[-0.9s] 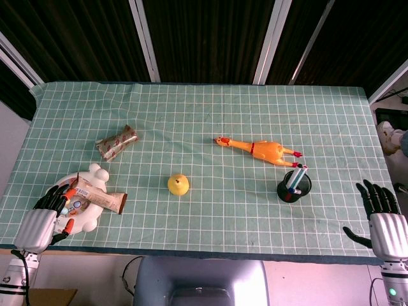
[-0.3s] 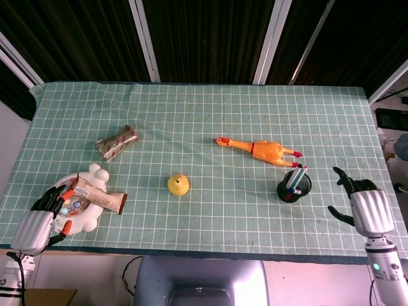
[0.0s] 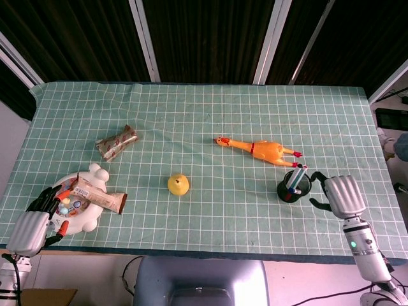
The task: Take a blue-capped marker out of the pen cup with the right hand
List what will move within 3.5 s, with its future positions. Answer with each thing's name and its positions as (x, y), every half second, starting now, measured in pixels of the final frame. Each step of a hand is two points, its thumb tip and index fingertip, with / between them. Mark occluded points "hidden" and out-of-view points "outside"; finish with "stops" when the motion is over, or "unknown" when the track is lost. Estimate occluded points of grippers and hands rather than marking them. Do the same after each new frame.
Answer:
blue-capped marker: (295, 191) (295, 191) (295, 191) (295, 191) (285, 182) (271, 172) (264, 171) (263, 172)
right robot hand: (310, 200)/(312, 180) (293, 194)/(288, 185) (290, 193)/(288, 185) (291, 193)/(288, 186) (278, 185)/(277, 177) (263, 176)/(262, 168) (258, 179)/(256, 165) (267, 187)/(261, 147)

